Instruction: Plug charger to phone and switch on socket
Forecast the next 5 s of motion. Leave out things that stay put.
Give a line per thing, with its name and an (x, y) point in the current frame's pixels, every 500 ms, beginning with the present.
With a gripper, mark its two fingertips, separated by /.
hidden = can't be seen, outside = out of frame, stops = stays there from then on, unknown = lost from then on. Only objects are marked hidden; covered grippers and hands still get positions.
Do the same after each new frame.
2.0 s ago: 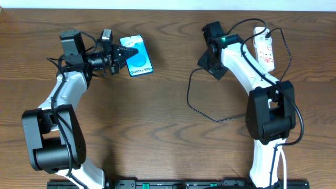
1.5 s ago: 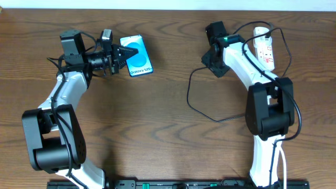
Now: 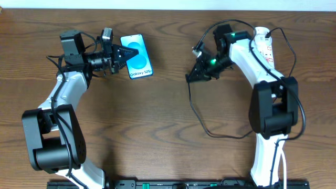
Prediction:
blue-screen Galaxy smartphone: (136, 57) (150, 61) (153, 57) (151, 45) (150, 43) (150, 43) (150, 44) stops
black charging cable: (239, 138) (238, 138) (235, 135) (231, 127) (229, 124) (228, 122) (228, 120) stops
robot's left gripper: (137, 53)/(137, 52) (154, 58)/(154, 58) (154, 56)/(154, 55) (151, 41)/(151, 41) (150, 39)/(150, 38) (150, 39)/(150, 39) stops
robot's right gripper: (188, 82)/(188, 82) (184, 93)/(184, 93) (173, 98)/(173, 98) (169, 88)/(169, 88) (167, 82)/(167, 82) (165, 78)/(165, 78) stops

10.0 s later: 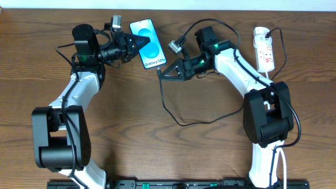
blue-screen Galaxy smartphone: (148, 44) (148, 44) (148, 44) (148, 44) (148, 44) (148, 43) (147, 42) (149, 43) (154, 46) (144, 44) (139, 61)
robot's left gripper: (148, 40)/(148, 39) (148, 40)/(148, 39) (148, 40)/(148, 39) (148, 40)/(148, 39) (148, 40)/(148, 39) (148, 40)/(148, 40) (149, 40)/(149, 39) (149, 38)/(149, 38) (149, 38)/(149, 37) (150, 41)/(150, 41) (135, 62)/(135, 61)
robot's right gripper: (160, 77)/(160, 77) (159, 78)/(159, 78) (159, 78)/(159, 78) (159, 77)/(159, 77) (158, 75)/(158, 75) (158, 76)/(158, 76) (157, 76)/(157, 76) (159, 72)/(159, 72) (158, 68)/(158, 68) (165, 59)/(165, 65) (183, 57)/(192, 55)

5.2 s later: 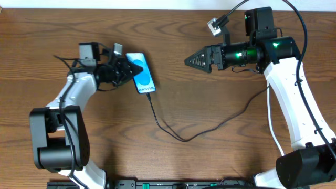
blue-screen Galaxy smartphone: (141, 73) (146, 83) (146, 85) stops
black charging cable: (225, 121) (232, 124) stops
robot's left gripper: (142, 70)/(142, 70) (146, 81)/(147, 81) (142, 86)/(148, 83) (134, 87)/(148, 82) (115, 93)/(134, 87) (102, 97)/(126, 92) (100, 121)/(127, 119) (100, 121)/(127, 119) (100, 121)/(127, 119) (94, 129)/(122, 129) (85, 148)/(115, 153)
robot's right gripper: (186, 62)/(198, 58) (188, 67)/(202, 63) (188, 68)/(203, 65) (189, 70)/(205, 67) (192, 74)/(209, 71) (195, 75)/(214, 73) (196, 75)/(216, 74) (194, 76)/(215, 75) (195, 76)/(215, 75) (195, 76)/(216, 74) (195, 73)/(217, 71)

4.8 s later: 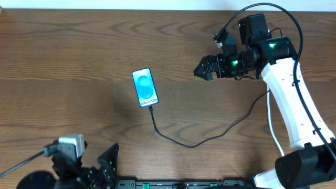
robot's left gripper: (88, 141)/(117, 144) (84, 159)/(114, 165) (81, 160)/(112, 163) (86, 120)/(115, 123) (91, 123)/(119, 126) (93, 134)/(120, 136) (100, 140)/(124, 141) (102, 135)/(126, 136) (102, 135)/(126, 136) (93, 135)/(118, 134) (85, 124)/(111, 122)

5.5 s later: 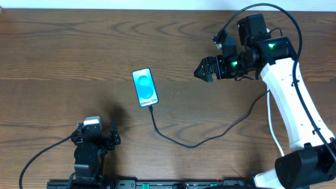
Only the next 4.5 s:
robot's right gripper: (196, 74)/(217, 72) (196, 75)/(217, 72) (196, 77)/(218, 75) (196, 78)/(218, 76) (197, 79)/(219, 77) (210, 65)/(235, 64) (273, 47)/(273, 47) (296, 39)/(296, 39) (286, 41)/(286, 41) (277, 42)/(277, 42)

